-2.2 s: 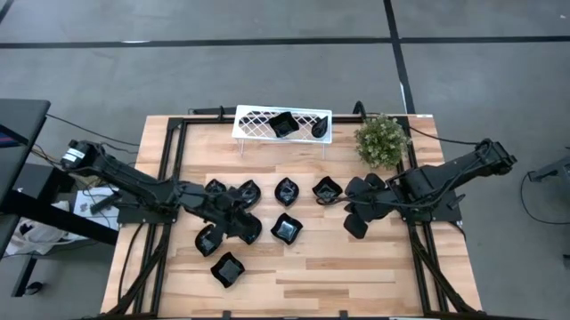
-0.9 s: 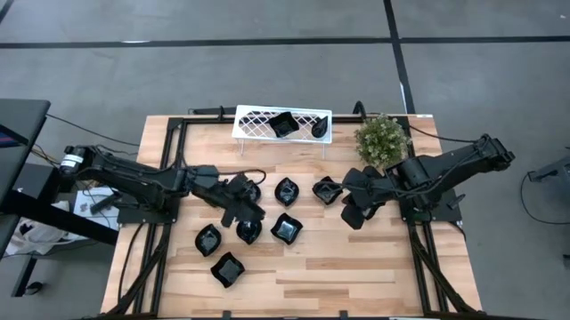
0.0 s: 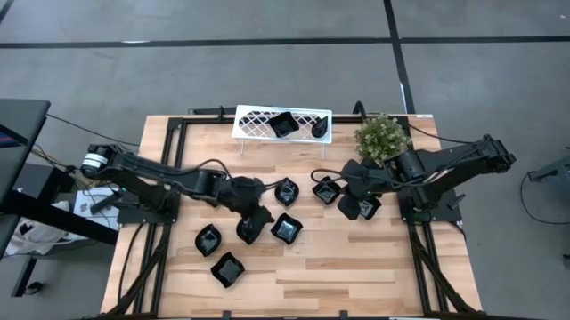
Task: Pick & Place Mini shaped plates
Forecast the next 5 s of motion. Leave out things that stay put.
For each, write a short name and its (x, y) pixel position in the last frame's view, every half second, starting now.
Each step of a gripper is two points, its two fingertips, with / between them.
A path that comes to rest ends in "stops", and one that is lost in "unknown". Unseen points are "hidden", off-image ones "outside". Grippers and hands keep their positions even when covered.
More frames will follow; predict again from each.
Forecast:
left gripper: (271, 223)/(274, 219) (278, 226)/(283, 220) (277, 225)/(284, 218) (277, 227)/(285, 220) (276, 231)/(286, 224) (275, 234)/(287, 228) (274, 235)/(286, 229) (275, 236)/(285, 230) (277, 235)/(284, 231) (279, 235)/(282, 232) (283, 230)/(286, 228)

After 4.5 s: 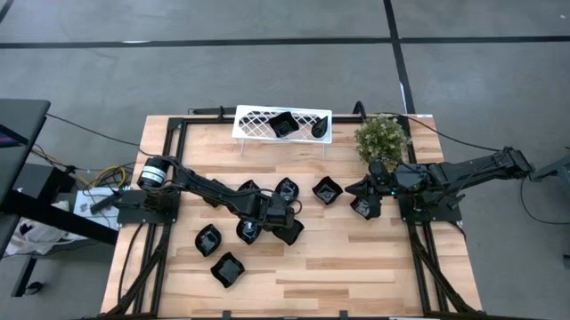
black square mini plate: (288, 229) (291, 225) (290, 204) (276, 129) (284, 101) (284, 108) (285, 115) (283, 118) (283, 119) stops
left gripper: (279, 235)/(282, 232) (283, 230)/(286, 228) (282, 210)/(285, 207) (268, 137)/(270, 134) (276, 107)/(279, 105) (276, 113)/(278, 110) (276, 120)/(278, 117) (274, 123)/(277, 120) (273, 123)/(277, 119) (268, 123)/(277, 115) (265, 141)/(272, 135)

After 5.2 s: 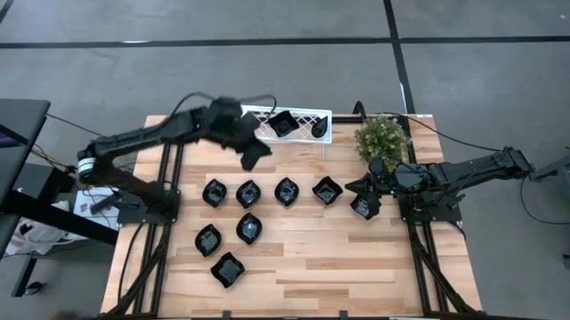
left gripper: (266, 156)/(272, 150) (258, 191)/(263, 184) (241, 218)/(246, 207) (227, 240)/(232, 225) (226, 244)/(233, 230) (227, 263)/(237, 253) (221, 272)/(234, 266) stops

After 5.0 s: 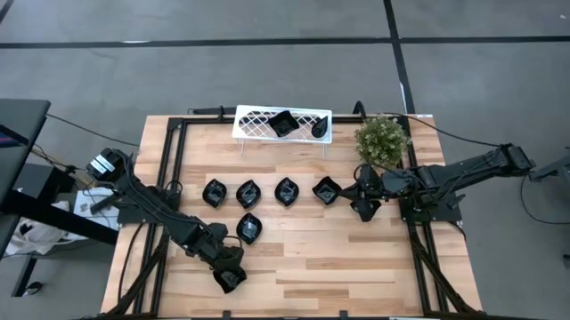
black square mini plate: (230, 276) (230, 276) (234, 272) (235, 268) (251, 203) (263, 141) (274, 115) (280, 115) (281, 116) stops
left gripper: (219, 273)/(231, 268) (222, 277)/(232, 273) (225, 275)/(230, 272) (226, 269)/(230, 266) (243, 207)/(245, 204) (255, 147)/(258, 144) (266, 120)/(269, 117) (272, 118)/(275, 116) stops

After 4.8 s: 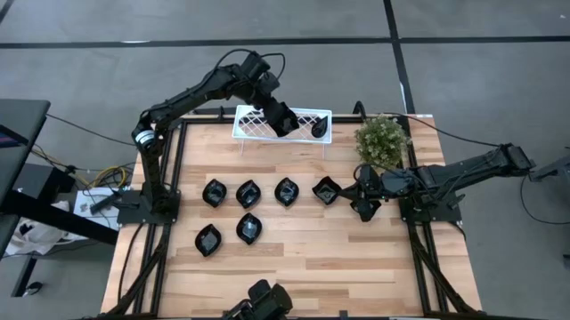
left gripper: (273, 122)/(276, 119) (275, 123)/(277, 121) (276, 125)/(279, 122) (274, 126)/(281, 120) (269, 125)/(279, 117) (257, 134)/(266, 125) (244, 165)/(249, 158) (230, 196)/(232, 191) (226, 193)/(228, 186) (222, 190)/(224, 182) (219, 188)/(220, 178)

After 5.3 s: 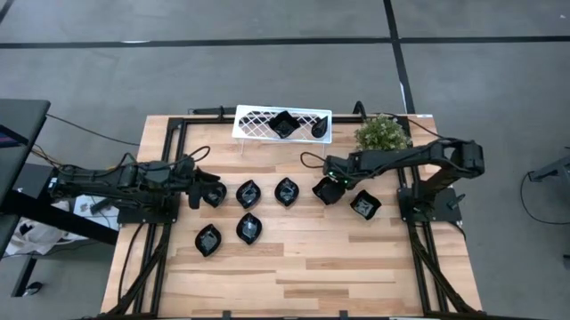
black square mini plate: (327, 190) (326, 191) (326, 192) (316, 179) (305, 159) (294, 138) (283, 116) (281, 118) (281, 120) stops
right gripper: (337, 198)/(328, 191) (334, 197)/(329, 193) (333, 197)/(330, 194) (324, 184)/(321, 181) (313, 163)/(310, 161) (302, 142)/(299, 139) (291, 121)/(288, 118) (289, 122)/(287, 119) (289, 124)/(287, 121) (292, 126)/(289, 124) (294, 128)/(288, 123)

